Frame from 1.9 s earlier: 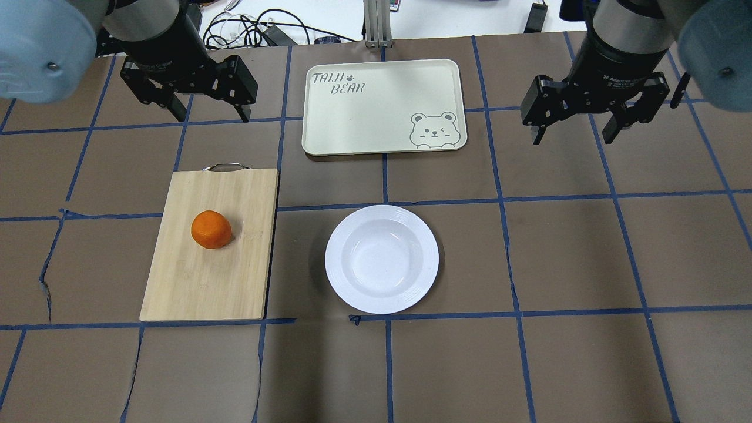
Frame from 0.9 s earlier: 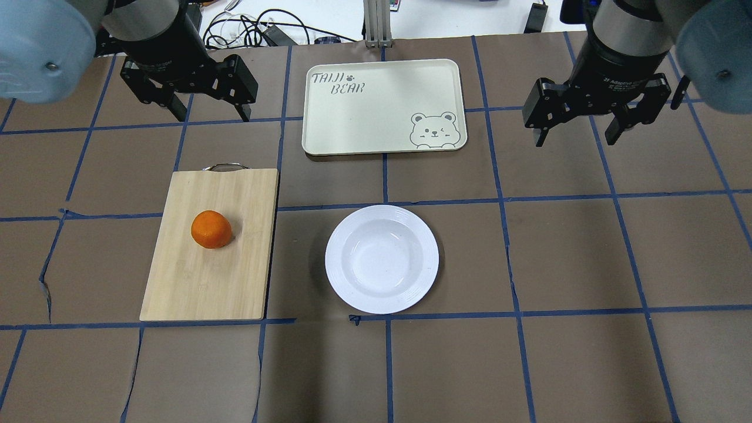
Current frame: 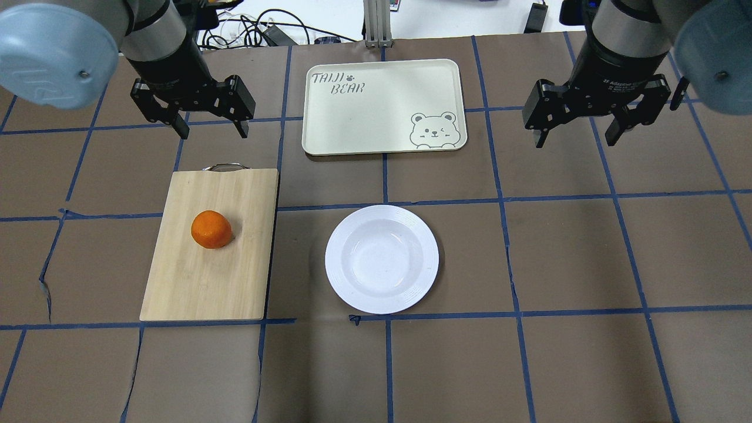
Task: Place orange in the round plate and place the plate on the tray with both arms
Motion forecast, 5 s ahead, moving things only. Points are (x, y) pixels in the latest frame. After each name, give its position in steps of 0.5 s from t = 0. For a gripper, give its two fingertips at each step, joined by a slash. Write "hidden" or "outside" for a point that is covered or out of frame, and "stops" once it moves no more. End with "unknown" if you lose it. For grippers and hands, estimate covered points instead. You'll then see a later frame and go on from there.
orange: (211, 229) (211, 229) (211, 229) (211, 229) (254, 223) (319, 231) (380, 261) (391, 264) stops
robot's left gripper: (189, 134)/(243, 132) (186, 183)/(232, 178) (186, 219)/(230, 216) (197, 230)/(235, 228) (220, 217)/(254, 215) (310, 236)/(346, 228) (369, 266)/(403, 255) (365, 255)/(406, 241) (312, 188)/(363, 171) (227, 134)/(289, 124) (175, 108)/(237, 105)
robot's right gripper: (539, 142)/(604, 140) (540, 143)/(605, 141) (540, 143)/(604, 142) (540, 143)/(604, 142) (540, 143)/(605, 142) (541, 143)/(606, 141) (540, 143)/(605, 141) (542, 144)/(607, 143) (543, 145)/(606, 144) (513, 161)/(568, 161) (456, 188)/(499, 196)

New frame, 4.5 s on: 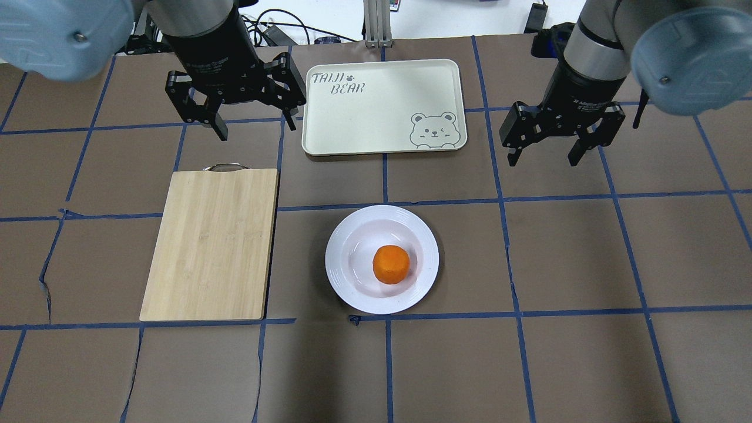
orange: (391, 264) (391, 264) (391, 264) (391, 264) (391, 264) (391, 264) (381, 250) (379, 220) (380, 183) (378, 139) (381, 96)
white round plate: (382, 258) (382, 258) (382, 258) (382, 258) (382, 258) (382, 258) (377, 253) (374, 235) (373, 202) (372, 155) (371, 111)
robot's left gripper: (230, 137)/(292, 126) (176, 108)/(238, 105) (172, 107)/(233, 103) stops
robot's right gripper: (516, 160)/(572, 160) (459, 186)/(502, 194) (427, 204)/(462, 215) (413, 213)/(444, 224) (409, 223)/(438, 233) (403, 231)/(428, 238) (404, 238)/(414, 240) (405, 231)/(408, 232) (404, 191)/(407, 192) (404, 146)/(407, 147) (403, 98)/(406, 99)

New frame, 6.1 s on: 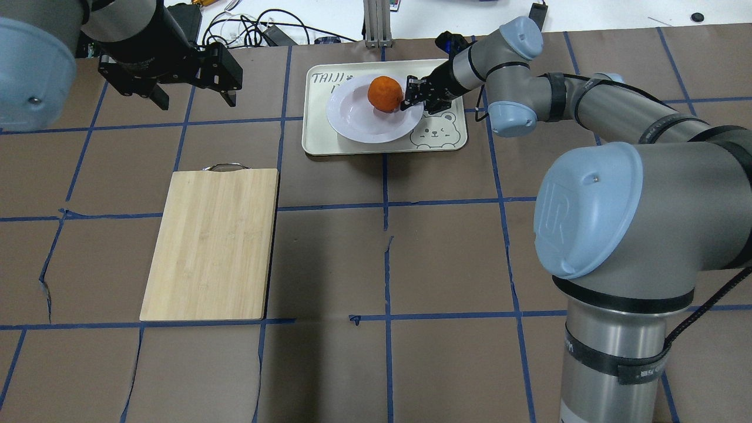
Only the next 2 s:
robot's right gripper: (404, 105)/(406, 106) (403, 97)/(421, 105) (425, 74)/(460, 87) (470, 88)/(517, 98) (505, 133)/(563, 140)

